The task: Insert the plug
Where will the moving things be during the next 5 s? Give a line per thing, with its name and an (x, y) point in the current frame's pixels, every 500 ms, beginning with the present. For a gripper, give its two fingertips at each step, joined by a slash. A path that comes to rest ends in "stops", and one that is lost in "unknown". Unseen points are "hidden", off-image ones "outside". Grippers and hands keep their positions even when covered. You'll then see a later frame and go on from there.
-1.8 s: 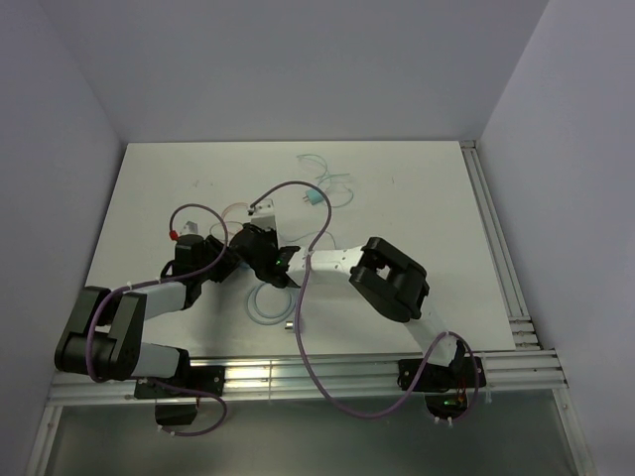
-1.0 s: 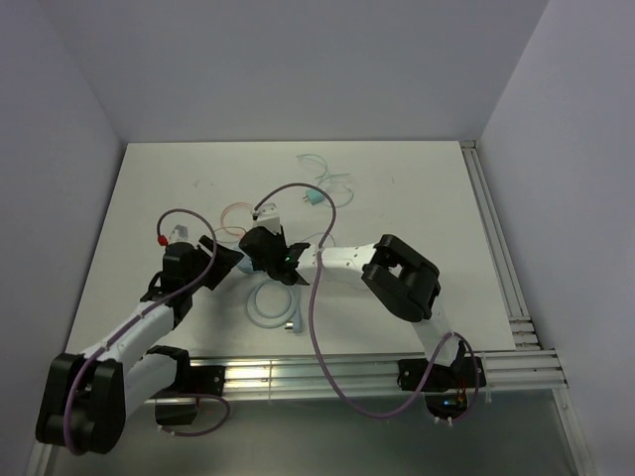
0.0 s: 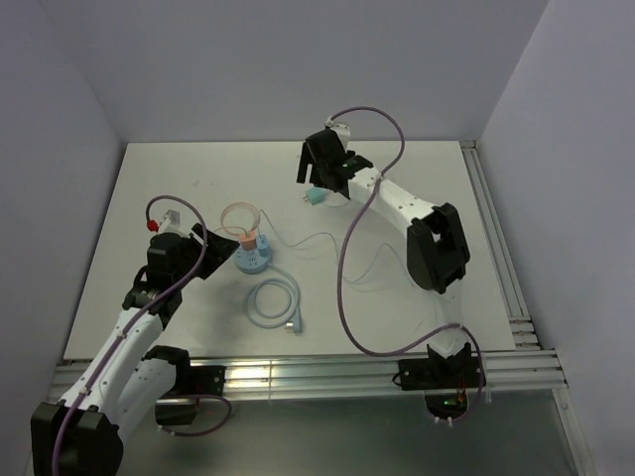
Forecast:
teal charger plug: (314, 196) (314, 196) (314, 196) (314, 198) (312, 180) (293, 225) (294, 232) (295, 229) (292, 226) (299, 236) (302, 242)
robot's left gripper: (223, 256)/(237, 243) (225, 255)/(239, 244) (226, 256)/(240, 244) (227, 256)/(241, 245) (247, 236)/(259, 229) (279, 225)/(292, 222) (278, 227)/(296, 223) (284, 228)/(297, 226) (292, 230)/(296, 230) (294, 240)/(297, 240) (297, 244)/(299, 244)
robot's right gripper: (304, 177)/(333, 182) (319, 184)/(339, 191) (319, 184)/(332, 190) (322, 183)/(322, 183) (321, 163)/(321, 163) (299, 206)/(299, 206) (297, 208)/(297, 208) (299, 205)/(299, 205) (295, 205)/(302, 211) (309, 222)/(318, 222) (311, 239)/(317, 237)

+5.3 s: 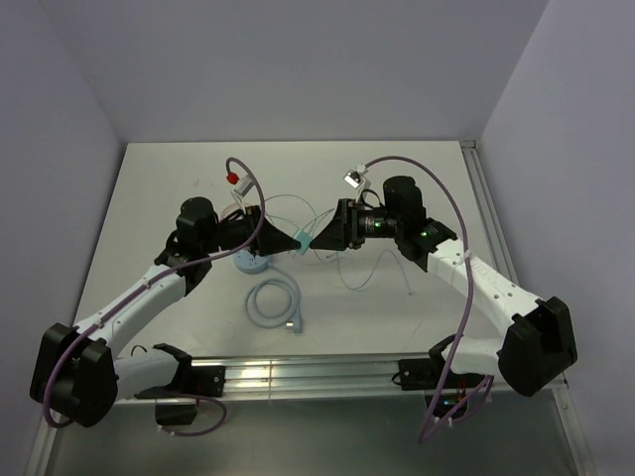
teal charger plug: (302, 242) (302, 242) (300, 243) (299, 243) (291, 212) (258, 211) hidden hidden hidden hidden hidden
robot's left gripper: (297, 242)/(299, 243) (298, 243)/(299, 244) (297, 244)/(298, 245) (296, 244)/(297, 245) (281, 238)/(291, 239) (235, 250)/(238, 248) (218, 273)/(223, 268) (226, 271)/(231, 266) (225, 269)/(230, 263) (218, 273)/(223, 266) (212, 275)/(217, 267)
robot's right gripper: (311, 244)/(318, 242) (305, 243)/(309, 241) (302, 243)/(304, 242) (298, 243)/(299, 242) (293, 221)/(297, 221) (255, 183)/(264, 182) (232, 220)/(243, 218) (251, 239)/(261, 236) (246, 245)/(256, 241) (234, 247)/(244, 243) (234, 248)/(243, 245)

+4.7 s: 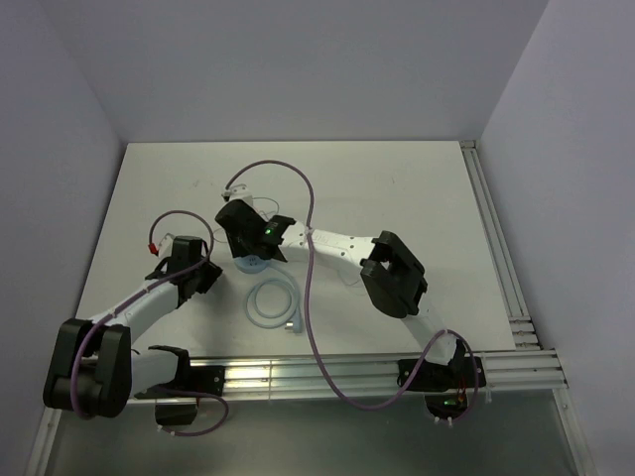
teal charger plug: hidden hidden hidden hidden hidden hidden hidden hidden (360, 214) (357, 218) (351, 223)
round blue power strip: (253, 259) (253, 259) hidden (262, 255) (290, 245) (292, 244) (294, 243) stops
robot's left gripper: (214, 278)/(219, 271) (209, 272)/(214, 264) (210, 276)/(214, 268) (212, 275)/(216, 268) (219, 272)/(223, 266) (225, 268)/(237, 255) (249, 223)/(252, 219) (261, 212)/(270, 207) (270, 237)/(277, 235) (271, 233)/(286, 228) (275, 235)/(290, 230)
robot's right gripper: (234, 246)/(244, 243) (233, 248)/(243, 245) (241, 248)/(251, 246) (260, 256)/(270, 254) (287, 244)/(296, 241) (275, 236)/(285, 233) (339, 202)/(350, 202) (358, 210)/(369, 212) (358, 213)/(368, 214) (358, 217)/(368, 218) (352, 219)/(362, 220)

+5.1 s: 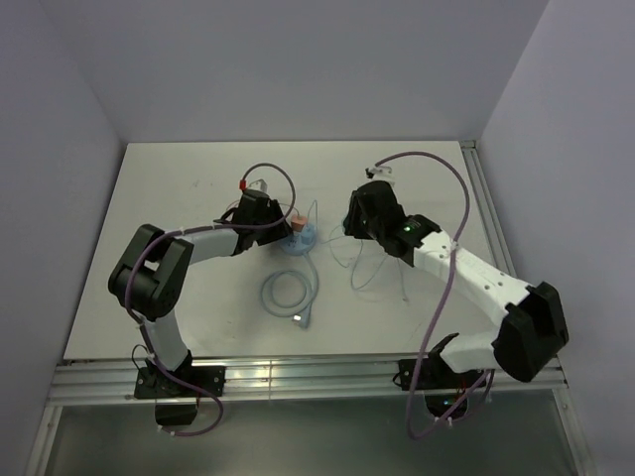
teal charger plug: (349, 224) hidden hidden hidden (287, 227) (298, 210) (265, 220) hidden hidden hidden hidden
round blue power strip: (298, 240) (297, 241) (295, 240) (290, 239) (268, 242) (257, 254) (256, 261) stops
orange charger plug: (299, 223) (297, 224) (295, 223) (284, 224) (252, 232) hidden (245, 248) stops
light blue charger plug: (310, 233) (308, 234) (307, 232) (306, 230) hidden (257, 240) stops
robot's left gripper: (277, 236)/(291, 231) (277, 240)/(289, 235) (276, 248)/(287, 243) (279, 250)/(289, 244) (300, 274)/(310, 270) (258, 269)/(272, 263) (200, 247)/(211, 236) (220, 251)/(227, 243) (227, 252)/(234, 244) stops
robot's right gripper: (346, 222)/(357, 223) (316, 241)/(326, 241) (312, 244)/(322, 244) (310, 228)/(319, 227) (274, 236)/(282, 234) (295, 211)/(304, 208) (261, 220)/(269, 214) (263, 216)/(272, 211) (256, 173)/(265, 167) (243, 219)/(252, 213) (241, 226)/(249, 220)

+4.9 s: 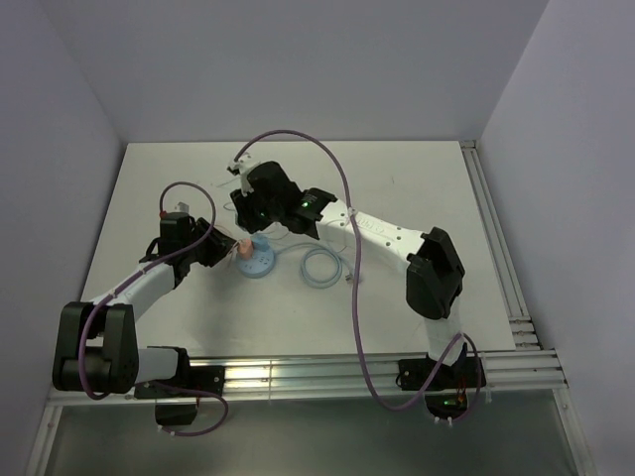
robot's right gripper: (240, 222)/(248, 216) (254, 252)/(261, 246) (248, 258)/(255, 251) (244, 257)/(250, 250) (238, 255)/(245, 247) (237, 257)/(243, 249) (245, 266)/(251, 257) (245, 265)/(251, 257) (243, 263)/(249, 255) stops

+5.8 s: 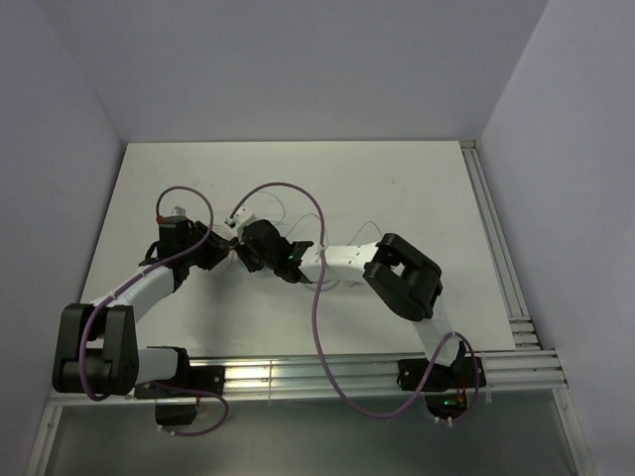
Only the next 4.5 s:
robot's left gripper: (226, 253)/(233, 244) (223, 251)/(230, 243) (222, 252)/(229, 243) (218, 252)/(225, 243) (215, 260)/(228, 244) (207, 262)/(222, 243) (201, 252)/(215, 234) (207, 252)/(220, 236) (212, 251)/(225, 237) (215, 250)/(228, 237)
robot's right gripper: (243, 258)/(251, 251) (240, 257)/(247, 251) (240, 260)/(248, 254) (238, 260)/(246, 254) (239, 256)/(247, 250) (245, 260)/(258, 251) (255, 266)/(275, 253) (268, 253)/(282, 246) (279, 255)/(294, 252) (268, 257)/(280, 257)

